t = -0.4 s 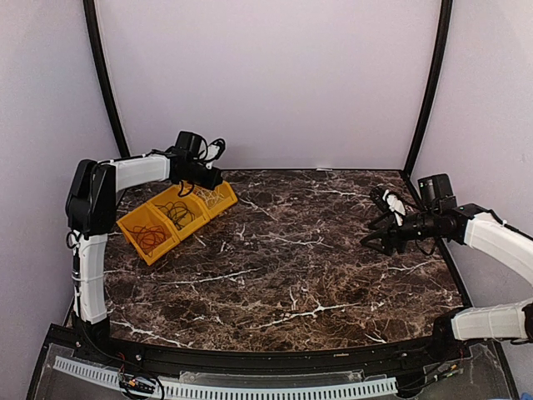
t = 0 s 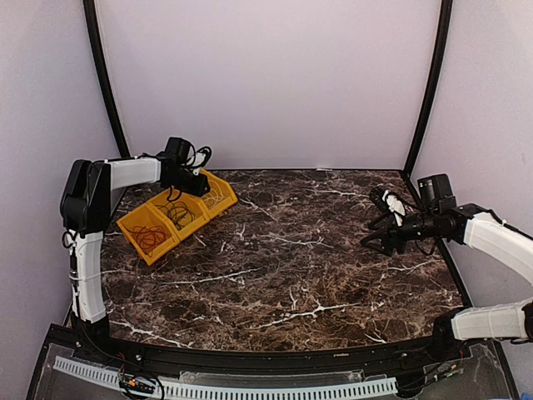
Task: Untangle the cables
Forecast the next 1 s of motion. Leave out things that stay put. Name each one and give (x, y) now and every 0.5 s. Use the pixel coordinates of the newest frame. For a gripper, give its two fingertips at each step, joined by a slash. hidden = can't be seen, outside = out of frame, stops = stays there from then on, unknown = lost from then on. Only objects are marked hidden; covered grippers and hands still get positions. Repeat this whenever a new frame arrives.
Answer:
robot's left gripper: (204, 189)/(210, 191) (189, 173)/(202, 175) (158, 166)/(175, 167)
robot's right gripper: (362, 242)/(370, 227) (363, 239)/(371, 224) (365, 161)/(388, 147)

